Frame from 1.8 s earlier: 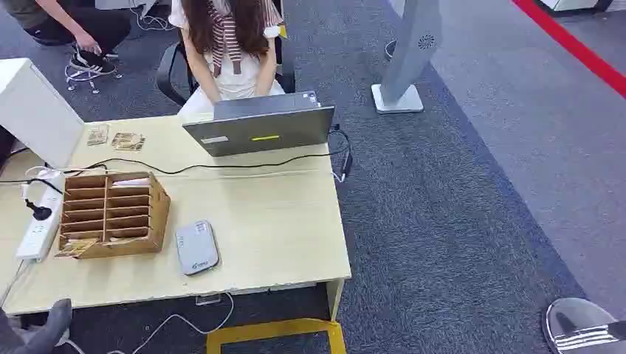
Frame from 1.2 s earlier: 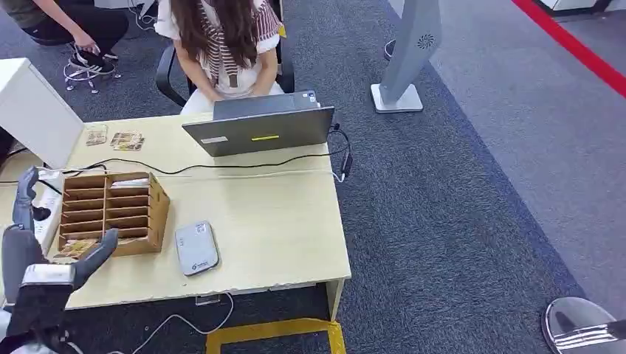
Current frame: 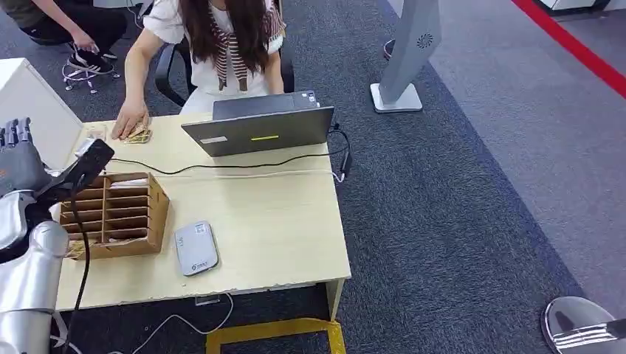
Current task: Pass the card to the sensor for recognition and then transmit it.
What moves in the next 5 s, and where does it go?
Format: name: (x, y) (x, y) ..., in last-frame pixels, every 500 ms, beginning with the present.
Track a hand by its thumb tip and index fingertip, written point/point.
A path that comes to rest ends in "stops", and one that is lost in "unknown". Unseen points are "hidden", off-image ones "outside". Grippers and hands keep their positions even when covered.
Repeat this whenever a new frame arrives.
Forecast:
gold patterned card: (134, 132) (86, 141) (48, 147) (56, 142) (64, 136) (80, 133) (149, 158) (194, 190) (203, 219) (199, 232) (197, 235)
gray robot hand: (61, 174)/(26, 120) (49, 164)/(23, 131) (41, 155)/(22, 139) (49, 148)/(34, 133) (58, 140)/(46, 128) (73, 137)/(65, 125) (138, 162)/(136, 151) (183, 192)/(184, 182) (194, 221)/(195, 211) (189, 233)/(190, 223) (188, 237)/(191, 228)
woman's hand: (146, 128)/(123, 138) (95, 134)/(81, 143) (57, 138)/(50, 147) (67, 135)/(64, 145) (77, 132)/(78, 142) (96, 124)/(103, 136) (185, 109)/(185, 117) outside outside outside outside

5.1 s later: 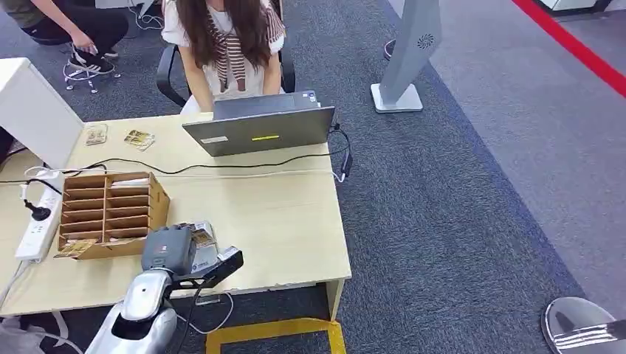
gold patterned card: (197, 236) (196, 235) (193, 235) (191, 236) (145, 167) (87, 82) (75, 80) (79, 87) (86, 95) (98, 108) (135, 140)
gray robot hand: (188, 238)/(192, 229) (188, 237)/(193, 228) (185, 237)/(187, 227) (183, 237)/(185, 227) (135, 171)/(132, 158) (74, 88)/(66, 72) (65, 85)/(56, 70) (68, 92)/(61, 78) (78, 107)/(56, 64) (96, 136)/(64, 71) (144, 218)/(119, 160)
woman's hand: outside outside outside outside outside (197, 83)/(207, 98) (163, 75)/(172, 96) (82, 65)/(78, 80) (85, 81)/(78, 88) (94, 99)/(85, 100) (125, 124)/(120, 128)

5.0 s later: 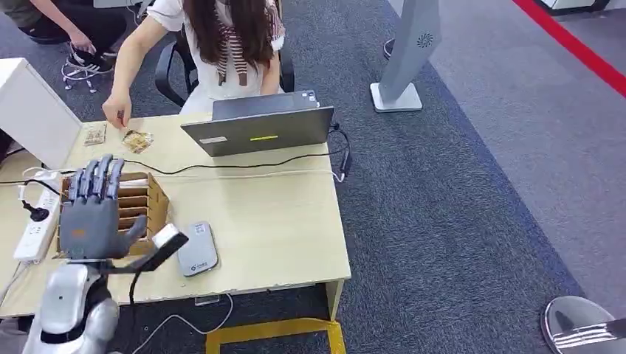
gold patterned card: hidden hidden hidden (77, 247) hidden hidden hidden hidden (119, 241) (122, 236) (113, 208)
gray robot hand: (144, 218)/(119, 160) (141, 234)/(122, 177) (138, 249)/(125, 193) (135, 265)/(128, 209) (130, 262)/(119, 207) (126, 259)/(109, 205) (123, 257)/(104, 204) (124, 256)/(106, 205) (120, 245)/(116, 229) (116, 238)/(113, 224) (105, 212)/(101, 200)

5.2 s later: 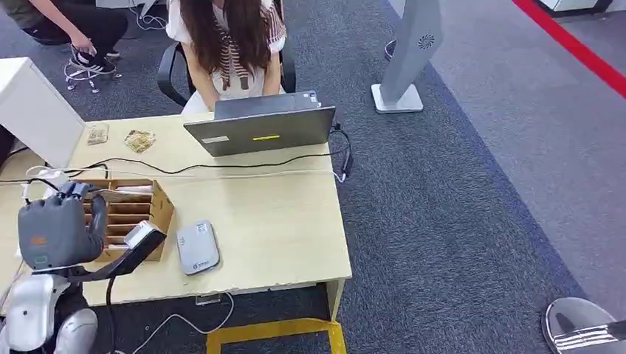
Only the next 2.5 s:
gold patterned card: (106, 191) (87, 158) (68, 125) (69, 124) (85, 128) (113, 129)
gray robot hand: (99, 197)/(94, 186) (80, 163)/(74, 149) (61, 130)/(54, 112) (63, 131)/(56, 114) (70, 135)/(44, 91) (40, 173)/(14, 124)
woman's hand: outside outside (92, 93)/(100, 129) (74, 112)/(78, 131) (83, 124)/(80, 132) (107, 122)/(99, 127)

